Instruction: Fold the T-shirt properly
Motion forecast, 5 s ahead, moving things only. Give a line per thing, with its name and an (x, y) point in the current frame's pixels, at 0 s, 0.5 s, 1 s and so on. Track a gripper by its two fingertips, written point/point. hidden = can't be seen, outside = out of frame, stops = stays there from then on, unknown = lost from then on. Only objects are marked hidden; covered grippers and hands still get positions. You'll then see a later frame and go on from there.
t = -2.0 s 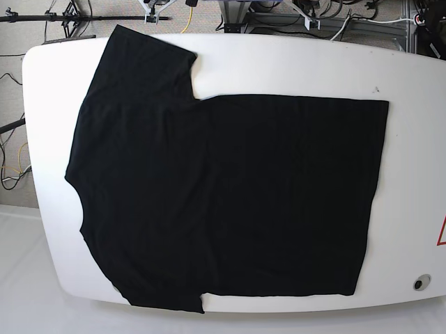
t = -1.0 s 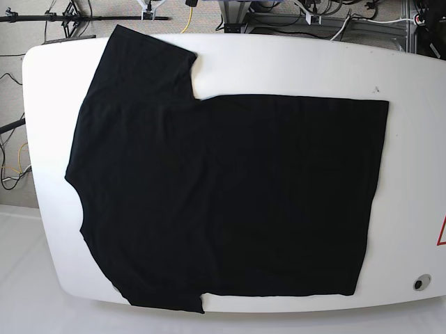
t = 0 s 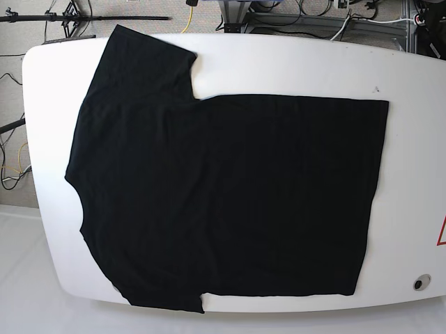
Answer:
robot's left gripper: outside (331, 0)/(331, 0) (336, 1)/(336, 1) outside outside (332, 3)/(332, 3) (344, 21)/(344, 21) (370, 56)/(368, 55) (385, 88)/(376, 84) (387, 95)/(375, 91) (387, 101)/(373, 96)
robot's right gripper: outside outside outside outside outside outside outside (93, 38)/(92, 38) (105, 64)/(95, 65) (103, 87)/(92, 86) (96, 90)/(84, 91)

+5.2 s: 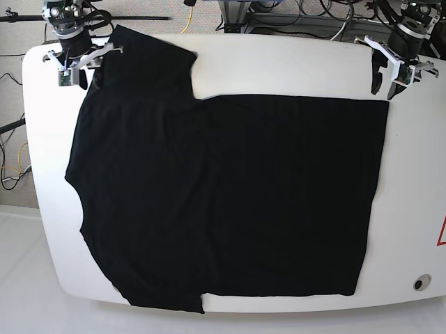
robot's left gripper: (389, 102)/(376, 98) (387, 109)/(375, 104) (391, 118)/(378, 113) (397, 121)/(382, 116) (400, 123)/(376, 115) (396, 118)/(380, 112) (396, 118)/(378, 112) (398, 118)/(376, 111) (397, 119)/(378, 113) (391, 116)/(379, 112) (394, 118)/(371, 109)
robot's right gripper: (102, 87)/(90, 87) (102, 85)/(90, 85) (108, 79)/(98, 78) (115, 77)/(104, 76) (119, 70)/(109, 70) (128, 65)/(118, 66) (128, 64)/(118, 65) (129, 59)/(114, 60) (137, 55)/(120, 55) (137, 51)/(118, 54) (135, 50)/(116, 53)

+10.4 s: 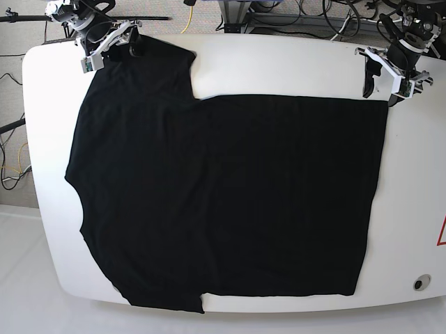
robot's right gripper: (142, 54)/(123, 58) (141, 53)/(122, 57) (140, 53)/(121, 57) (136, 52)/(117, 56) (134, 54)/(114, 58) (129, 57)/(109, 60) (128, 56)/(109, 58) (130, 57)/(111, 59) (132, 56)/(114, 58) (132, 56)/(115, 58) (136, 58)/(119, 60)

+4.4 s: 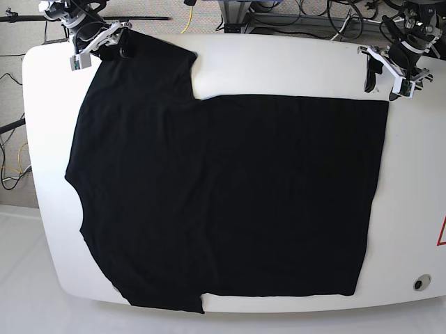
robot's left gripper: (389, 102)/(369, 95) (388, 101)/(368, 94) (387, 102)/(367, 94) (389, 102)/(368, 94) (390, 104)/(369, 97) (404, 115)/(384, 110) (411, 123)/(391, 119) (421, 116)/(402, 114) (419, 118)/(400, 115) (416, 117)/(397, 114) (415, 113)/(396, 112)
robot's right gripper: (132, 55)/(113, 57) (135, 58)/(118, 59) (136, 60)/(119, 62) (137, 60)/(120, 62) (137, 61)/(123, 62) (139, 61)/(123, 62) (139, 61)/(124, 62) (142, 60)/(128, 61) (140, 59)/(130, 60) (139, 58)/(133, 58) (142, 59)/(133, 60)

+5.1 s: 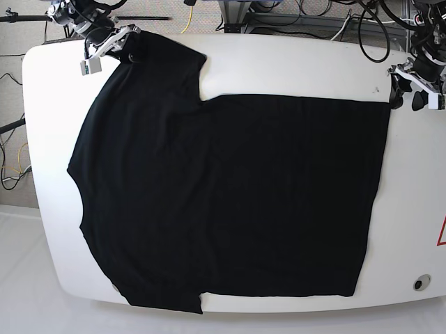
robot's left gripper: (415, 113)/(396, 111) (412, 110)/(394, 109) (409, 103)/(393, 104) (408, 102)/(392, 103) (402, 105)/(386, 106) (392, 108)/(380, 108) (384, 107)/(383, 107) (383, 106)/(382, 106) (384, 107)/(384, 107) (384, 107)/(383, 107) (388, 106)/(380, 106)
robot's right gripper: (142, 59)/(133, 60) (140, 59)/(139, 59) (140, 58)/(139, 58) stops

